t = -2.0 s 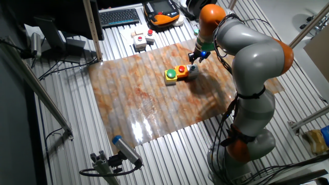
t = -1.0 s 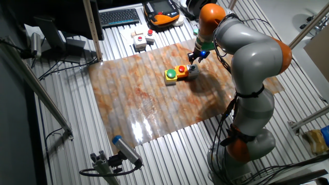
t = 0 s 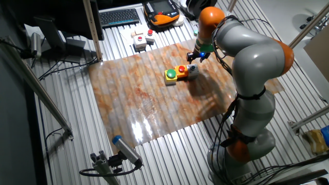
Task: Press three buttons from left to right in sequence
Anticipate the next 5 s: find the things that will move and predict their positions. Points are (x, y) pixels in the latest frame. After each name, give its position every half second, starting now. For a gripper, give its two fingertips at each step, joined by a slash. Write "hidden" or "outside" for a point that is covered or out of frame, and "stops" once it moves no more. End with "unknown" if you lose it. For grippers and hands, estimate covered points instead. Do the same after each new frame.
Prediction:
gripper: (190, 63)/(199, 61) (190, 63)/(200, 61) (191, 64)/(201, 63) (193, 66)/(202, 64) (193, 66)/(202, 65) (193, 67)/(202, 65) (194, 67)/(201, 65) (191, 65)/(201, 63) (190, 62)/(196, 61) (186, 61)/(188, 60) (186, 62)/(186, 62)

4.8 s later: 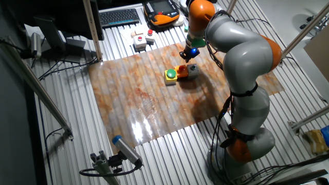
gripper: (186, 61)/(186, 61) (184, 63)/(184, 63) (182, 65)/(182, 65) (182, 67)/(182, 67) (181, 67)/(181, 67) (181, 65)/(181, 65) (178, 65)/(178, 65) (174, 69)/(174, 69) (172, 71)/(172, 71) (172, 73)/(172, 73) (173, 70)/(173, 70)

